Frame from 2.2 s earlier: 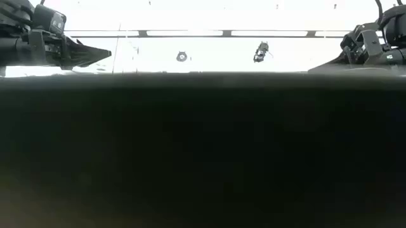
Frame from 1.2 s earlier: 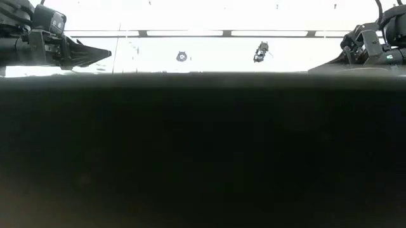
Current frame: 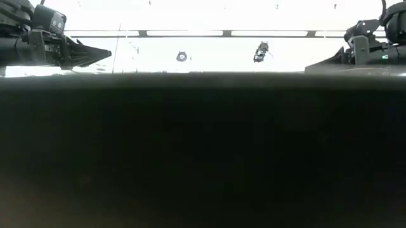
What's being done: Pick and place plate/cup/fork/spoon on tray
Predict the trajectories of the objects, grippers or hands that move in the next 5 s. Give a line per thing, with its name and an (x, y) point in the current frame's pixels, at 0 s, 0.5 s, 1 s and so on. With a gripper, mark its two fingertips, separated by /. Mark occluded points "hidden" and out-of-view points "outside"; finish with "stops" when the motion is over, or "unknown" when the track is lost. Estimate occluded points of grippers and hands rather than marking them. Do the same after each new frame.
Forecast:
robot's left gripper: (111, 55)/(109, 55) (111, 57)/(109, 53) (111, 55)/(109, 51) (110, 42)/(108, 39) (109, 30)/(108, 26) (110, 34)/(109, 30) (110, 33)/(109, 29) (111, 39)/(110, 35) (111, 40)/(111, 36) (112, 42)/(111, 38) (112, 43)/(111, 40)
robot's right gripper: (304, 71)/(304, 75) (304, 55)/(303, 63) (302, 57)/(301, 66) (285, 56)/(285, 63) (271, 70)/(271, 77) (283, 70)/(283, 80) (311, 60)/(306, 70) (339, 72)/(325, 80) (336, 79)/(323, 85) (341, 99)/(327, 102) (339, 108)/(330, 110)

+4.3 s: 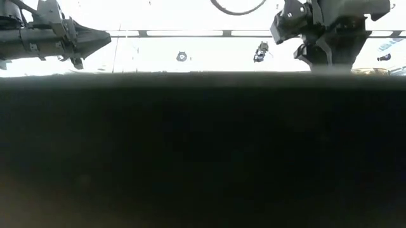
textured amber cup: (369, 115) (369, 115) (369, 115) (361, 108) (340, 89) (300, 75) hidden hidden hidden hidden hidden
robot's right gripper: (340, 89)/(326, 94) (340, 108)/(329, 110) (339, 108)/(333, 110) (340, 107)/(340, 107) (331, 89)/(331, 90) (284, 86)/(284, 86) (266, 106)/(266, 106) (269, 120)/(269, 120) (279, 121)/(280, 121) (277, 120)/(280, 122) (272, 106)/(276, 108)

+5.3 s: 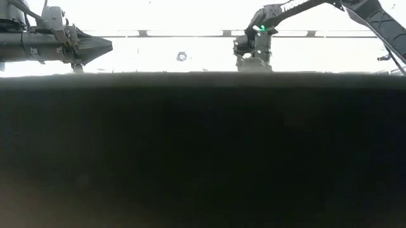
dark round plate: (209, 151) (209, 151) (209, 151) (209, 151) (209, 151) (218, 153) (232, 157) (247, 162) (251, 150) (249, 129) (248, 121)
robot's left gripper: (113, 49)/(112, 46) (113, 54)/(113, 50) (113, 56)/(113, 52) stops
robot's right gripper: (255, 94)/(260, 97) (222, 83)/(225, 87) (202, 86)/(204, 94) (215, 104)/(217, 115) (222, 114)/(223, 124) (231, 135)/(231, 142) (237, 147)/(237, 150) (236, 144)/(236, 144) (219, 94)/(219, 95) (220, 101)/(220, 101) (222, 107)/(222, 107)

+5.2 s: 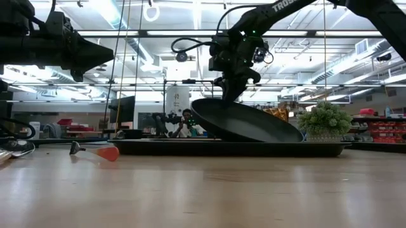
dark round plate: (247, 122) (251, 125) (255, 139) stops
orange-handled fork: (96, 151) (96, 151) (96, 151) (96, 151) (96, 151) (96, 151) (96, 151) (96, 151) (96, 151) (91, 152) (84, 151)
robot's left gripper: (113, 58)/(113, 54) (113, 58)/(113, 54) (113, 64)/(113, 59) (112, 70)/(110, 65) (116, 87)/(116, 82) (104, 108)/(106, 103) (96, 108)/(103, 104) (79, 120)/(89, 119) (77, 146)/(102, 146) (73, 157)/(92, 157) (68, 160)/(72, 160)
robot's right gripper: (223, 107)/(223, 107) (231, 110)/(228, 110) (236, 110)/(233, 111) (201, 98)/(201, 99) (201, 109)/(201, 109) (201, 100)/(204, 99) (204, 88)/(208, 86) (206, 94)/(209, 91) (206, 96)/(207, 93) (205, 93)/(205, 90) (204, 93)/(205, 90)

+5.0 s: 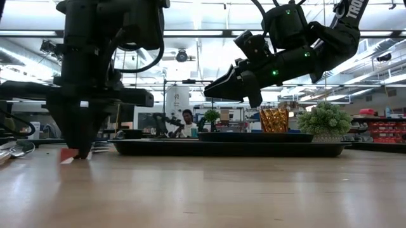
orange-handled fork: (84, 151) (27, 136) (131, 92) (149, 107) (167, 122) (185, 137) hidden hidden hidden hidden hidden
robot's left gripper: (68, 160)/(72, 160) (25, 141)/(26, 141) (129, 97)/(130, 97) (174, 124)/(174, 124) (180, 143)/(180, 143) (183, 140)/(183, 140) (178, 142)/(179, 141) (165, 147)/(174, 143) (145, 129)/(153, 126) (96, 123)/(108, 121) (34, 123)/(58, 123)
robot's right gripper: (204, 93)/(205, 90) (204, 93)/(205, 90) (207, 86)/(208, 83) (222, 84)/(222, 82) (224, 90)/(224, 88) (224, 90)/(224, 88) (224, 88)/(223, 86) stops

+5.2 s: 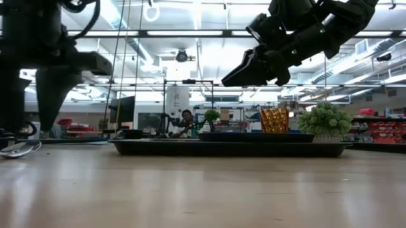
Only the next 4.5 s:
wooden-handled spoon: (6, 153) (6, 153) (6, 153) (13, 148) (36, 137) (102, 115) (154, 107) (170, 103) (158, 128) (156, 137)
robot's left gripper: (21, 129)/(48, 130) outside/(16, 141) outside outside (20, 144)/(30, 143) (104, 116)/(110, 115) (154, 110)/(158, 108) (175, 96)/(179, 94) (155, 132)/(159, 131) (151, 138)/(156, 137)

